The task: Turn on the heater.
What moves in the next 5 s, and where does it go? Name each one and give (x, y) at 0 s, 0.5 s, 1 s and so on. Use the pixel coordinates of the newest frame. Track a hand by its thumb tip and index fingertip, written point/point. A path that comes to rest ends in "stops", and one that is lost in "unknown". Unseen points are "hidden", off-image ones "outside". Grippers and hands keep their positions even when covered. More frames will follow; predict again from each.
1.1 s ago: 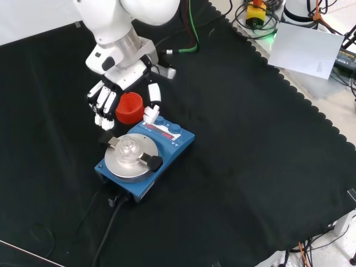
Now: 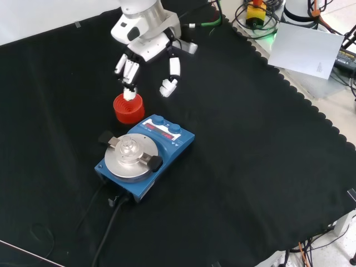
white five-fingered robot hand: (165, 93)/(129, 97) (173, 87)/(142, 93) (182, 81)/(154, 89) (188, 79)/(163, 95) (196, 80)/(172, 102) (203, 82)/(180, 105) (204, 85)/(182, 109) (200, 89)/(179, 114) (196, 93)/(175, 118) (193, 95)/(173, 121) (194, 96)/(174, 122)

